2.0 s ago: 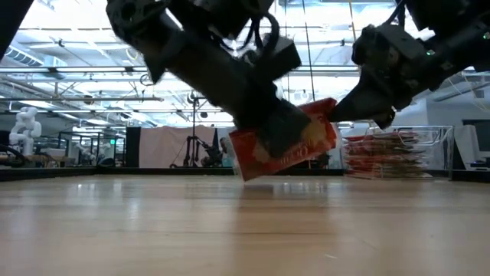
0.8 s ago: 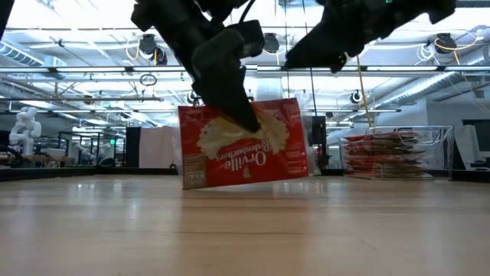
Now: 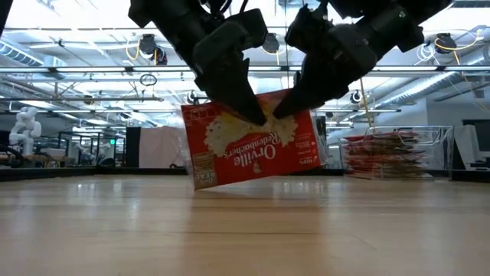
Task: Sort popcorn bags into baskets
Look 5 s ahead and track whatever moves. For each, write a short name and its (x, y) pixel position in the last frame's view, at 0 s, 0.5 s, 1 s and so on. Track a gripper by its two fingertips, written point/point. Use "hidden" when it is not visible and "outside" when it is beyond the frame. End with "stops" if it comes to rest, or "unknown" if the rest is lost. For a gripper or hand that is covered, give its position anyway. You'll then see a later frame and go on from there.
red popcorn bag: (253, 140) (274, 145) (292, 84) (297, 8) (286, 0) (280, 1) (277, 17) (261, 54) (268, 48) (288, 41) (333, 41)
robot's left gripper: (260, 122)/(261, 121) (197, 133)/(205, 139) (225, 137)/(238, 138) (279, 54)/(292, 36) (282, 13)/outside (288, 14)/(289, 10) (279, 61)/(279, 60) (249, 102)/(249, 102) (254, 93)/(254, 93) (257, 88)/(260, 81) (252, 92)/(259, 80)
robot's right gripper: (276, 116)/(275, 117) (299, 126)/(299, 126) (314, 70)/(314, 70) outside outside outside (293, 13)/(292, 23) (298, 32)/(297, 45) (286, 33)/(284, 43) (303, 32)/(303, 33) (348, 31)/(348, 31)

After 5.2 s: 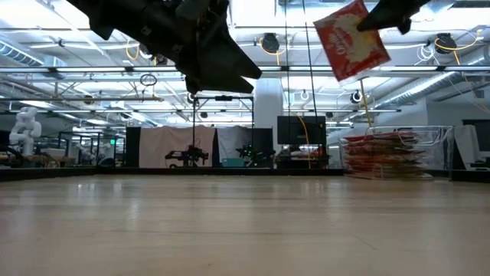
red popcorn bag: (351, 41) (360, 63) (369, 101) (371, 105) (327, 144) (291, 175) (286, 174) (280, 173) (271, 176) stops
robot's left gripper: (252, 90)/(259, 76) (257, 64)/(261, 41) (252, 55)/(253, 27) (252, 54)/(252, 26) (251, 54)/(252, 26) (247, 71)/(258, 60) (241, 96)/(254, 90) (239, 102)/(252, 98) (230, 119)/(241, 117) (229, 148)/(237, 146) (215, 171)/(226, 174)
robot's right gripper: (359, 29)/(359, 29) (360, 58)/(360, 58) (368, 87)/(368, 87) (369, 93)/(370, 93) (370, 93)/(372, 94) (352, 71)/(353, 74) (302, 116)/(304, 117) (276, 175)/(278, 174) (259, 149)/(261, 150) (290, 122)/(292, 123) (293, 138)/(296, 140)

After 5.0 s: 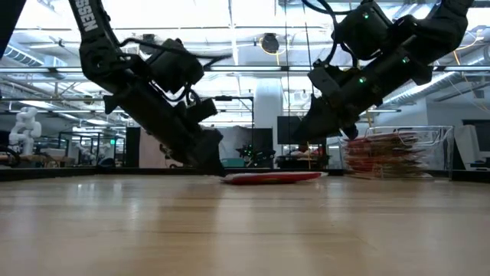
red popcorn bag: (272, 178) (271, 179) (270, 180) (269, 179) (269, 175) (269, 172) (275, 162) (289, 149) (335, 126) (381, 103) (383, 113)
robot's left gripper: (215, 171)/(226, 174) (221, 148)/(233, 149) (226, 163)/(234, 162) (206, 150)/(215, 153) (235, 158)/(242, 153) (227, 184)/(234, 183) (230, 181)/(237, 181) (237, 118)/(242, 116) (236, 110)/(243, 107) stops
robot's right gripper: (293, 138)/(296, 140) (289, 158)/(291, 159) (277, 179)/(280, 182) (281, 133)/(283, 137) (296, 164)/(301, 169) (266, 154)/(279, 171) (269, 158)/(273, 163) (294, 124)/(294, 124) (356, 84)/(356, 84) (386, 95)/(386, 95) (393, 108)/(394, 108)

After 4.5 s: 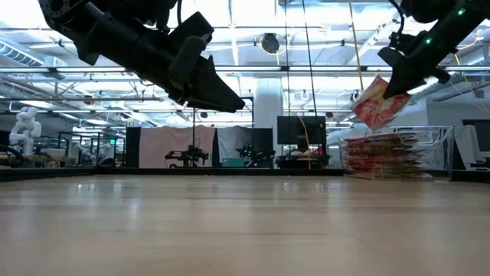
red popcorn bag: (381, 103) (383, 113) (386, 123) (382, 130) (372, 134) (357, 137) (325, 154) (289, 174) (254, 176) (237, 178) (236, 176)
robot's left gripper: (237, 109)/(243, 106) (237, 109)/(243, 105) (237, 108)/(244, 104) (237, 109)/(244, 105) (241, 102)/(248, 96) (240, 103)/(247, 99) (250, 136)/(261, 135) (281, 155)/(293, 159) (219, 166)/(222, 174) (210, 148)/(216, 152) (202, 178)/(209, 183)
robot's right gripper: (386, 95)/(386, 95) (393, 108)/(394, 108) (394, 115)/(398, 115) (391, 120)/(396, 119) (386, 119)/(398, 118) (369, 101)/(377, 103) (364, 107)/(371, 111) (343, 106)/(350, 108) (353, 122)/(358, 124) (319, 136)/(319, 136) (297, 173)/(292, 159)

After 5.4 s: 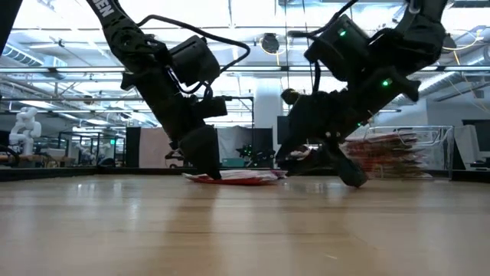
red popcorn bag: (235, 177) (240, 177) (241, 177) (239, 165) (243, 146) (243, 134) (247, 94) (251, 24) (246, 2) (255, 3) (282, 20)
robot's left gripper: (208, 178)/(213, 183) (210, 177)/(215, 183) (218, 174)/(223, 178) (214, 140)/(221, 141) (232, 110)/(237, 114) (233, 125)/(241, 136) (247, 106)/(247, 109) (242, 8)/(241, 15) outside outside outside/(247, 14)
robot's right gripper: (288, 175)/(279, 160) (298, 185)/(282, 171) (291, 181)/(281, 172) (280, 150)/(280, 150) (272, 118)/(272, 118) (266, 114)/(266, 114) (291, 64)/(292, 70) outside/(303, 25) outside/(287, 12) outside/(266, 7) outside

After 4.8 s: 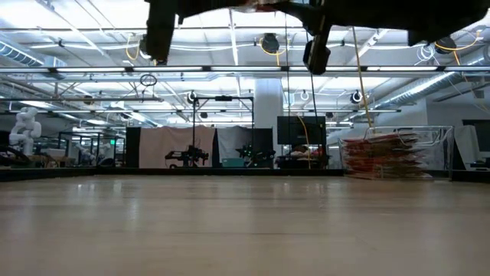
red popcorn bag: (256, 2) (320, 48) (364, 82) (386, 86) (393, 90) (398, 92) (404, 100) (407, 113) (409, 126) (404, 142) (403, 146)
robot's left gripper: outside (227, 20)/(244, 35) (237, 67)/(250, 72) (243, 71)/(254, 73) (246, 74)/(256, 76) (250, 74)/(259, 75) (252, 74)/(261, 75) (252, 77)/(262, 78) stops
robot's right gripper: outside (321, 43)/(321, 44) (365, 72)/(365, 73) (392, 77)/(392, 77) (387, 80)/(387, 80) (398, 81)/(398, 81) (388, 79)/(388, 79) (402, 99)/(403, 99) (406, 113)/(406, 112) (399, 112)/(407, 109) (374, 92)/(382, 96)

